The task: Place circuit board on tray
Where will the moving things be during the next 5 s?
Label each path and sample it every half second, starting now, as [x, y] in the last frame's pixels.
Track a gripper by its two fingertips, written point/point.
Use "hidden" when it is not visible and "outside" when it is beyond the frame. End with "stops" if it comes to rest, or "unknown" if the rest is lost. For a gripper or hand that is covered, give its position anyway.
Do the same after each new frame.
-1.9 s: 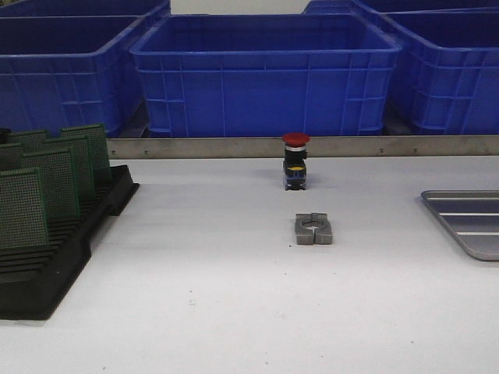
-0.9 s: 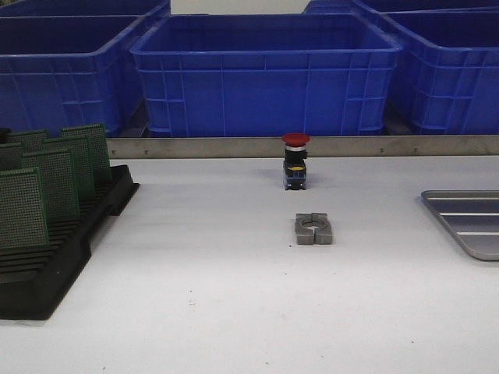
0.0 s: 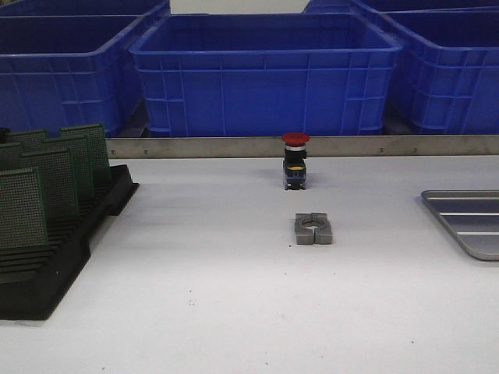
green perforated circuit board: [15, 209] [15, 209] [15, 209] [15, 208] [66, 138] [182, 92] [273, 77] [289, 76] stops
robot's left gripper: outside [6, 114]/outside [30, 184]/[8, 209] [25, 224]/[17, 232] [64, 143]/[64, 144] [202, 88]/[202, 88] [313, 69]/[313, 69] stops
robot's right gripper: outside outside outside outside outside outside outside outside outside [489, 16]/outside [330, 50]/[354, 31]

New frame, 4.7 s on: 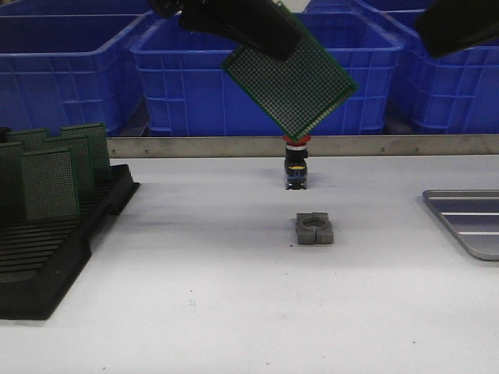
green perforated circuit board: [289, 75] [289, 75] [314, 84] [376, 107] [437, 139] [497, 207] [497, 223] stops
green perforated circuit board: [50, 185] [50, 185] [50, 185] [50, 185] [50, 185] [50, 185] [50, 185] [50, 185] [50, 185] [47, 184] [63, 158]
robot's left gripper: [315, 68]/[315, 68] [315, 68]/[315, 68] [315, 68]/[315, 69] [304, 58]/[305, 72] [283, 52]/[284, 65] [289, 42]/[293, 52] [186, 73]/[180, 90] [25, 114]/[9, 138] [30, 141]/[14, 165] [43, 189]/[33, 205] [48, 179]/[47, 179]
robot's right gripper: [406, 31]/[435, 18] [290, 88]/[312, 71] [288, 90]/[289, 90] [306, 86]/[307, 86] [454, 149]/[455, 149] outside outside outside outside outside outside

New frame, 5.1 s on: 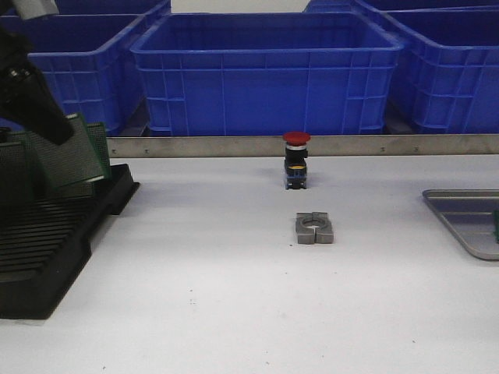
green perforated circuit board: [67, 152] [168, 126] [259, 101] [292, 91] [296, 89] [361, 93] [473, 105] hidden [497, 218] stops
robot's left gripper: [64, 160]/[64, 160] [161, 131]/[161, 131] [285, 107]/[285, 107] [311, 92]/[311, 92] [310, 87]/[314, 94] [262, 81]/[268, 88] [246, 80]/[251, 86] [246, 80]/[251, 86] [241, 82]/[249, 83] [130, 67]/[130, 67] outside
robot's right gripper: outside [408, 102]/[427, 97] [304, 107]/[314, 87] [280, 120]/[288, 115] [280, 118]/[281, 118] [340, 112]/[340, 112] outside outside outside outside outside

